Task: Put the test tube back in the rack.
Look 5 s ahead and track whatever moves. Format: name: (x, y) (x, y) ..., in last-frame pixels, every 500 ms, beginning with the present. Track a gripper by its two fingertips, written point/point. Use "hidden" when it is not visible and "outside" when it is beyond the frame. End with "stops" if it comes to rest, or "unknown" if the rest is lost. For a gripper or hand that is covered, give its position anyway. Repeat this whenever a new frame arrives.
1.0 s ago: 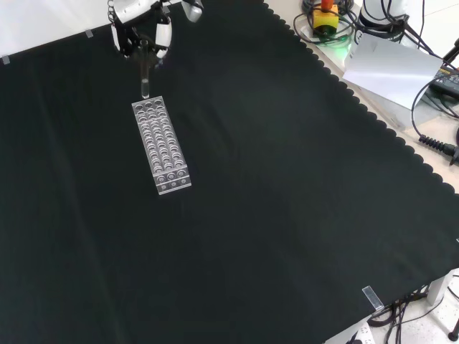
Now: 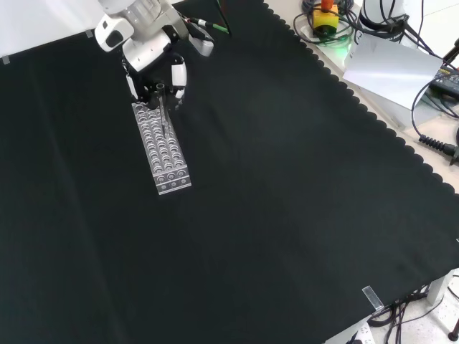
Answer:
clear test tube: (164, 112) (168, 121) (169, 129) (170, 130) (171, 132) (171, 133) (172, 135) (172, 135) (173, 139) (172, 143) (174, 148)
robot gripper: (155, 103)/(170, 101) (159, 114)/(174, 111) (161, 123)/(175, 120) (161, 124)/(175, 121) (162, 125)/(176, 122) (163, 126)/(176, 123) (163, 128)/(177, 125) (163, 129)/(177, 125) (163, 134)/(177, 130) (162, 138)/(176, 135) (164, 143)/(178, 139)

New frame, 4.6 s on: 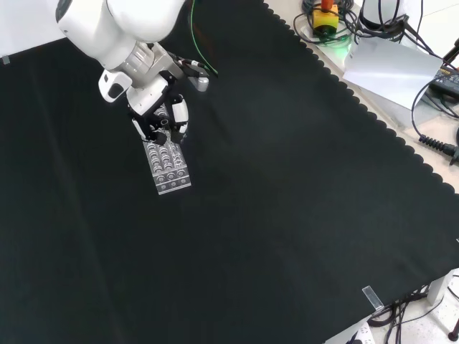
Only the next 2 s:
clear test tube: (171, 143) (174, 149) (177, 155) (178, 159) (178, 163)
robot gripper: (161, 139)/(176, 135) (165, 144)/(179, 140) (165, 147)/(182, 143) (156, 143)/(184, 137) (147, 140)/(187, 132)

